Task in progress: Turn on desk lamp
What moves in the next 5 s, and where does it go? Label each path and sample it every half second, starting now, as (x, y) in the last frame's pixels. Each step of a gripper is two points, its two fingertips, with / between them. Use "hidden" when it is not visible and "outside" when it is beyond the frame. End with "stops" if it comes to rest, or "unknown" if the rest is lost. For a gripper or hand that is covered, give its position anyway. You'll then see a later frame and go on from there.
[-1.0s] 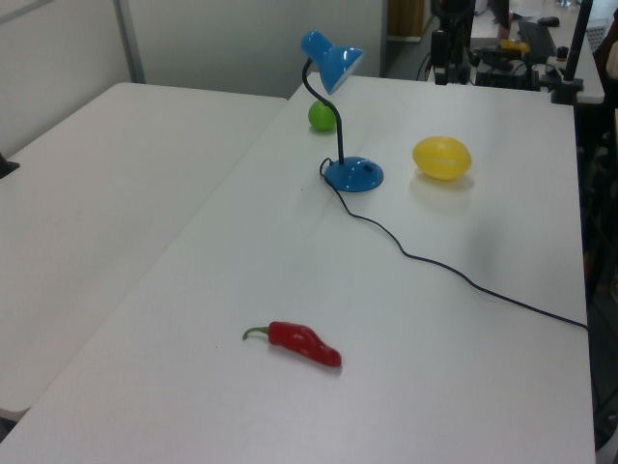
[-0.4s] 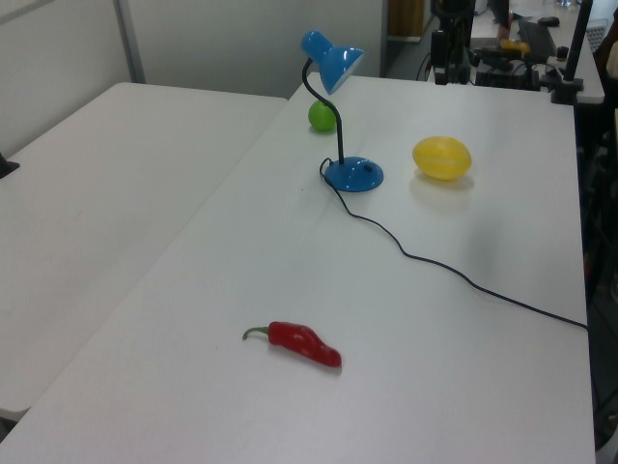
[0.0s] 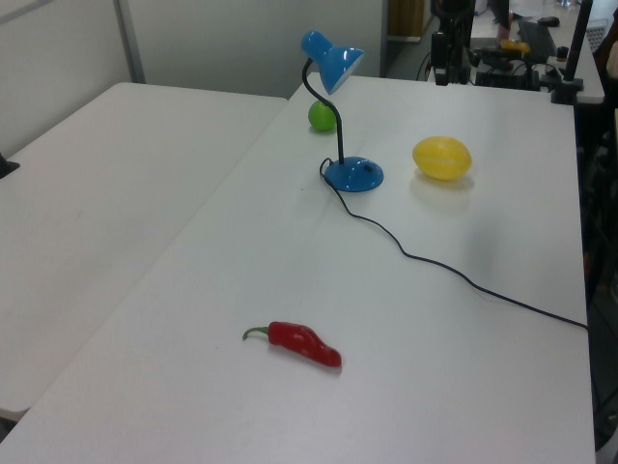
gripper: (455, 65)/(442, 84) (450, 78)/(447, 83) (445, 79)/(445, 79) (418, 103)/(418, 103) (396, 132)/(396, 132) (388, 154)/(388, 154) (374, 159)/(374, 159) (367, 160)/(366, 160) stops

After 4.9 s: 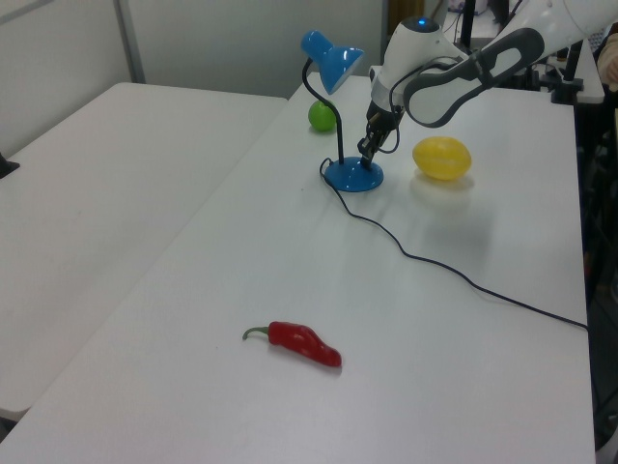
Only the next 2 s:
gripper: (365, 163)/(365, 163) (363, 163)/(363, 163) (364, 162)/(364, 162) (388, 152)/(388, 152) (420, 125)/(420, 125)

